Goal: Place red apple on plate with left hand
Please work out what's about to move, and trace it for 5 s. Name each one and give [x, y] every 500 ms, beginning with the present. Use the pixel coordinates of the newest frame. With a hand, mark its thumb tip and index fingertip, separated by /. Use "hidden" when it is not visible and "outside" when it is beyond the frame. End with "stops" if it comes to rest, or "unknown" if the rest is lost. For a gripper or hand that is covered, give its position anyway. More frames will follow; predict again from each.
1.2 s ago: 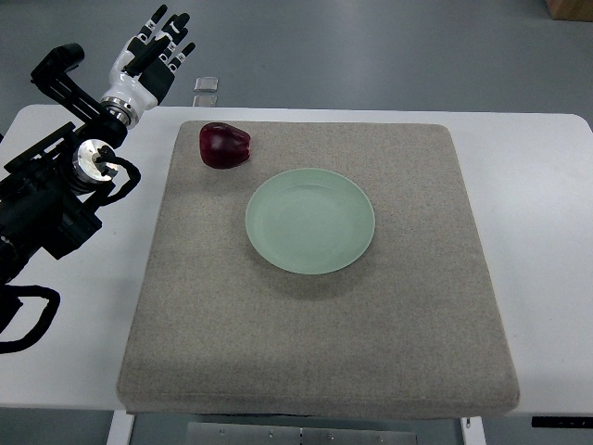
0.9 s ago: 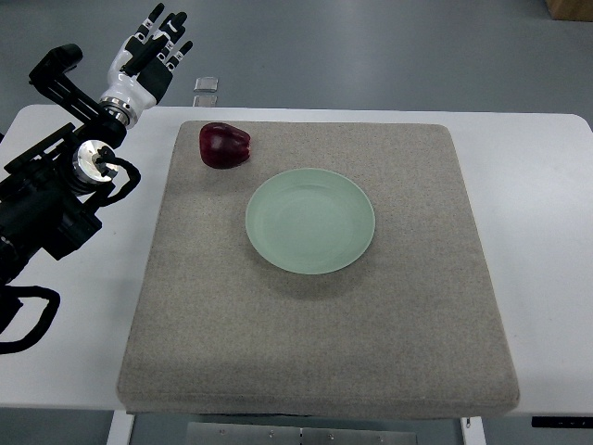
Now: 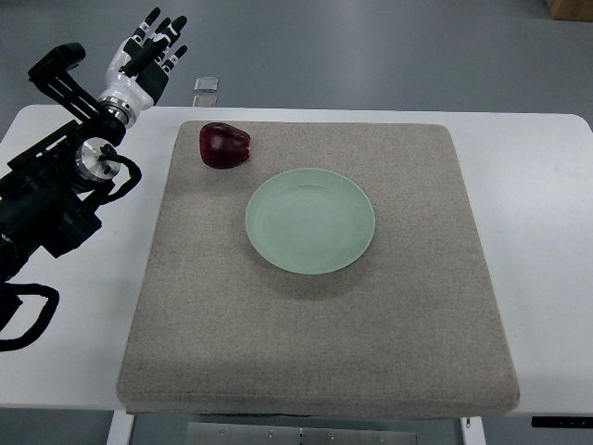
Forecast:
dark red apple: [224, 146] [224, 146] [224, 146] [224, 146] [224, 146] [224, 146] [222, 145] [227, 136] [252, 119] [296, 150] [323, 177]
black and white robot hand: [183, 19]/[158, 9] [220, 39]/[192, 6] [260, 106]/[252, 42] [247, 140]/[263, 81] [230, 160]/[261, 104] [226, 166]/[256, 118] [228, 164]/[250, 131] [236, 153]/[254, 127] [260, 135]/[279, 107] [302, 169]/[325, 142] [329, 199]/[354, 173]

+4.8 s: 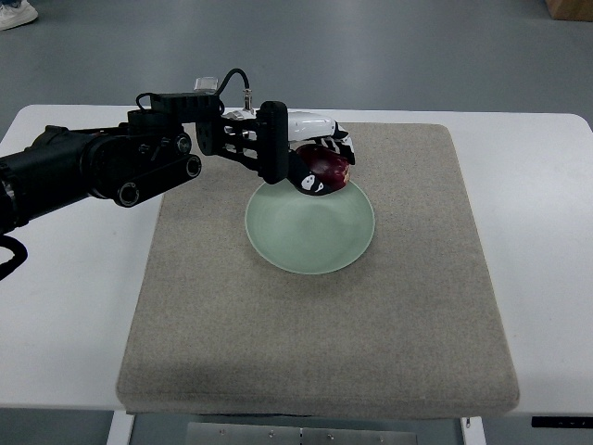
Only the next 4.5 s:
dark red apple: [322, 168] [324, 190] [332, 198] stops
black and white robot hand: [328, 190]/[353, 163] [331, 213]/[356, 187] [329, 221]/[365, 173] [311, 180]/[338, 121] [292, 137]/[310, 70] [274, 63]/[250, 1] [227, 27]/[187, 3] [218, 18]/[191, 12] [215, 16]/[189, 8] [214, 15]/[187, 6]

